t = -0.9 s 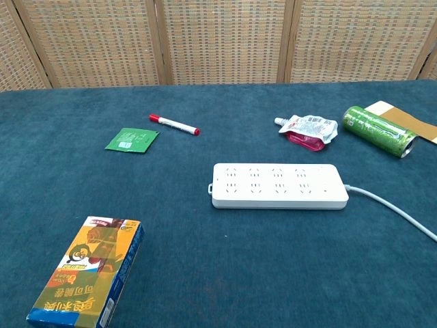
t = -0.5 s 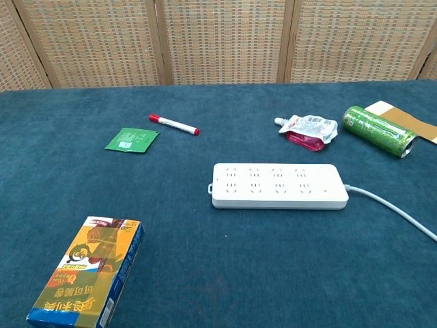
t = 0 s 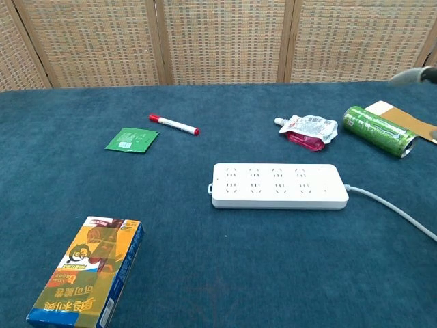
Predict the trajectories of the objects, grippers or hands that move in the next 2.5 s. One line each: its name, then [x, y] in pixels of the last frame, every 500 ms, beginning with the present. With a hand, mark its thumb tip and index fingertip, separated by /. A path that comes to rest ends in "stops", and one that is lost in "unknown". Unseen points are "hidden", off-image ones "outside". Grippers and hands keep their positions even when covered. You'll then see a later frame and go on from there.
robot hand: [432, 133]/[390, 83] [381, 154]/[349, 144] [351, 166]/[324, 173] [345, 172]/[321, 179] [343, 174]/[320, 182] [377, 112]/[347, 107]

